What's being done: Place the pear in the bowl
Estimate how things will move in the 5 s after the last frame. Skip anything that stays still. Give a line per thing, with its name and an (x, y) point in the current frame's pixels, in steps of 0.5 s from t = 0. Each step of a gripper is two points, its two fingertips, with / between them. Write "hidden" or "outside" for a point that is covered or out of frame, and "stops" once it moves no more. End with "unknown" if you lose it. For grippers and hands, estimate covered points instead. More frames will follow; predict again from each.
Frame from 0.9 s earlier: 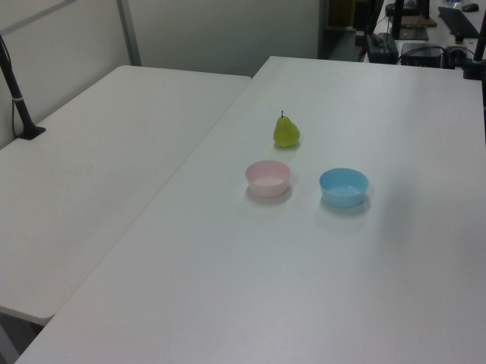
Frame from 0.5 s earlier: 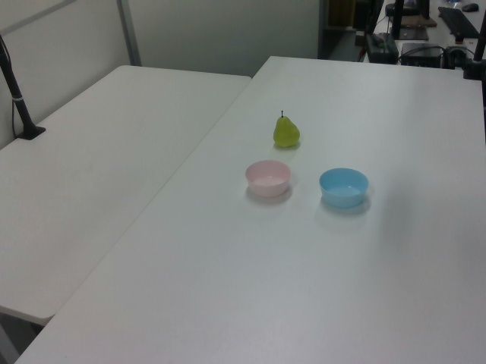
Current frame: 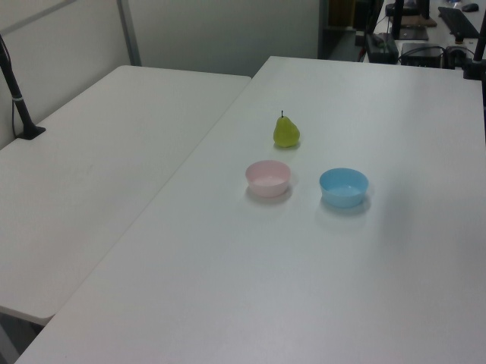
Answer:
green pear: (286, 132) (286, 132) (286, 132) (286, 132) (286, 132) (286, 132) (286, 132) (284, 117) (280, 114) (274, 130) (270, 150)
gripper: (370, 29)/(360, 44) (357, 33)/(349, 49) (333, 59)/(324, 75) (311, 90)/(301, 106) (301, 108)/(291, 124) (293, 121)/(283, 137) (291, 130)/(283, 144) (288, 121)/(280, 134) (287, 109)/(277, 122) (280, 131)/(267, 144) (277, 150)/(265, 165)

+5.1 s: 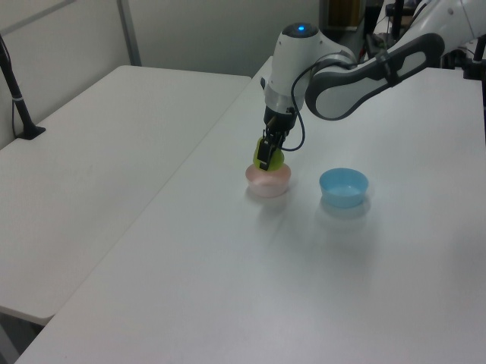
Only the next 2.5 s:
green pear: (269, 155) (270, 164) (270, 166) (270, 171) stops
gripper: (275, 154)/(264, 168) (277, 162)/(266, 178) (276, 160)/(264, 178) (277, 140)/(263, 159) (317, 90)/(305, 109) (364, 47)/(356, 61)

